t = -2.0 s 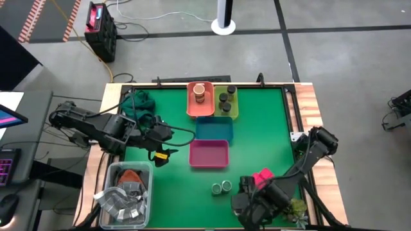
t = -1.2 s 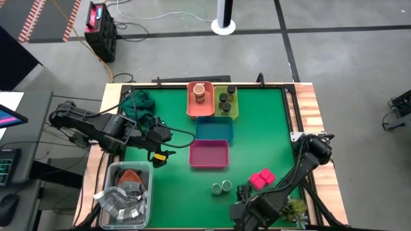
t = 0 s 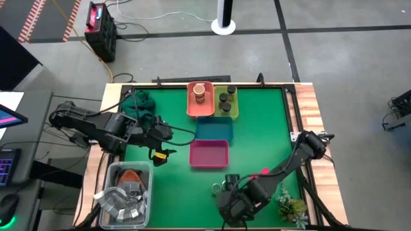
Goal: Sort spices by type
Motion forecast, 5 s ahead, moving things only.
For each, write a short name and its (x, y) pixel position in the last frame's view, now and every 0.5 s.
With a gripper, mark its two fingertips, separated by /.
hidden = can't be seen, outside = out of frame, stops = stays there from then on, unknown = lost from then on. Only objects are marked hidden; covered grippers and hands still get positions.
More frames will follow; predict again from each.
robot's left gripper: (173, 135)/(176, 150) (171, 127)/(175, 143) (167, 104)/(173, 120) (174, 102)/(178, 115) (175, 103)/(179, 116) (175, 102)/(179, 115) (175, 103)/(179, 116) (173, 107)/(177, 119) (172, 106)/(177, 116) (174, 116)/(178, 125) (173, 120)/(176, 130)
robot's right gripper: (226, 210)/(224, 193) (204, 177)/(206, 160) (196, 113)/(202, 100) (194, 99)/(201, 88) (198, 104)/(205, 94) (197, 104)/(204, 94) (198, 106)/(207, 94) (217, 150)/(222, 133) (245, 196)/(248, 176) (258, 210)/(262, 190) (260, 215)/(262, 193)

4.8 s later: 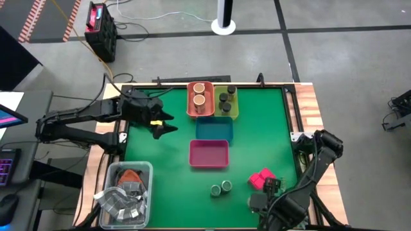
robot's left gripper: (174, 119)/(178, 128) (173, 120)/(176, 130) (173, 120)/(176, 130) (173, 120)/(176, 130) (173, 120)/(176, 130) (173, 121)/(176, 131) (171, 122)/(174, 133) (171, 122)/(174, 133) (172, 121)/(174, 132) (169, 115)/(171, 126) (167, 109)/(171, 121)
robot's right gripper: (261, 212)/(264, 191) (257, 214)/(260, 193) (255, 215)/(257, 194) (253, 213)/(255, 192) (261, 217)/(263, 196) (262, 216)/(264, 196) (255, 213)/(257, 192) (254, 214)/(254, 194) (255, 210)/(255, 195) (248, 205)/(247, 190) (241, 170)/(243, 156)

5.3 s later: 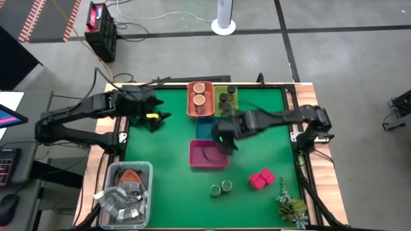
robot's left gripper: (165, 103)/(171, 114) (166, 104)/(172, 115) (167, 102)/(173, 112) (167, 101)/(174, 111) (169, 103)/(175, 113) (173, 113)/(176, 123) (183, 147)/(182, 160) (186, 150)/(186, 165) (183, 154)/(183, 169) (182, 154)/(182, 170) (181, 151)/(181, 166)
robot's right gripper: (222, 139)/(226, 125) (203, 109)/(209, 97) (210, 107)/(216, 96) (208, 112)/(213, 101) (208, 113)/(215, 101) (218, 125)/(225, 110) (229, 175)/(235, 158) (227, 196)/(229, 177) (225, 195)/(226, 177) (224, 194)/(225, 181) (231, 182)/(232, 171)

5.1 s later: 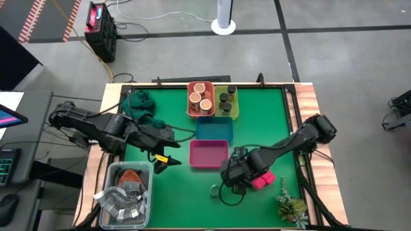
robot's left gripper: (180, 148)/(181, 163) (178, 143)/(178, 158) (175, 137)/(176, 153) (175, 134)/(176, 150) (178, 131)/(180, 147) (182, 127)/(184, 140) (181, 127)/(183, 139) (180, 126)/(182, 138) (179, 126)/(182, 139) (181, 125)/(182, 138) (181, 126)/(183, 142)
robot's right gripper: (232, 179)/(233, 168) (212, 145)/(215, 135) (205, 129)/(210, 121) (207, 128)/(213, 116) (213, 171)/(216, 154) (219, 194)/(218, 175) (213, 200)/(211, 180) (216, 201)/(215, 184) (215, 195)/(214, 184) (213, 161)/(214, 150) (221, 132)/(224, 123)

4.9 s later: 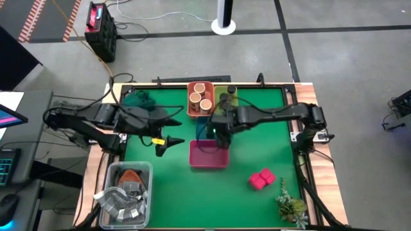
robot's left gripper: (182, 125)/(184, 140) (178, 132)/(181, 147) (179, 132)/(181, 146) (179, 130)/(182, 144) (178, 130)/(181, 144) (178, 133)/(181, 147) (178, 134)/(180, 148) (178, 136)/(179, 150) (177, 135)/(178, 150) (174, 128)/(176, 141) (174, 125)/(176, 138)
robot's right gripper: (220, 133)/(223, 124) (219, 131)/(222, 123) (220, 133)/(224, 125) (223, 136)/(228, 125) (243, 156)/(251, 143) (267, 184)/(276, 171) (270, 191)/(279, 179) (266, 185)/(275, 174) (262, 180)/(269, 170) (268, 171)/(273, 162) (241, 149)/(246, 141)

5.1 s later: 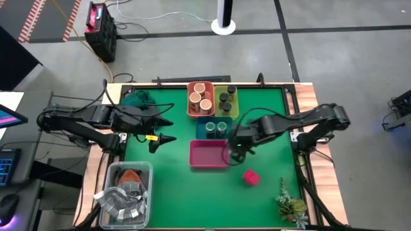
pink spice container: (251, 177) (251, 177) (251, 177) (251, 177) (251, 177) (251, 177) hidden hidden (223, 155) hidden hidden
robot's left gripper: (174, 125)/(176, 138) (172, 125)/(175, 138) (170, 126)/(173, 139) (166, 125)/(169, 138) (164, 124)/(166, 137) (164, 125)/(166, 138) (163, 125)/(166, 138) (163, 125)/(166, 137) stops
robot's right gripper: (235, 149)/(240, 140) (206, 155)/(214, 149) (206, 158)/(216, 151) (224, 157)/(235, 145) (245, 177)/(253, 164) (249, 186)/(258, 172) (248, 186)/(257, 172) (245, 183)/(251, 175) (230, 154)/(238, 147) (219, 154)/(227, 148) (215, 154)/(224, 150)

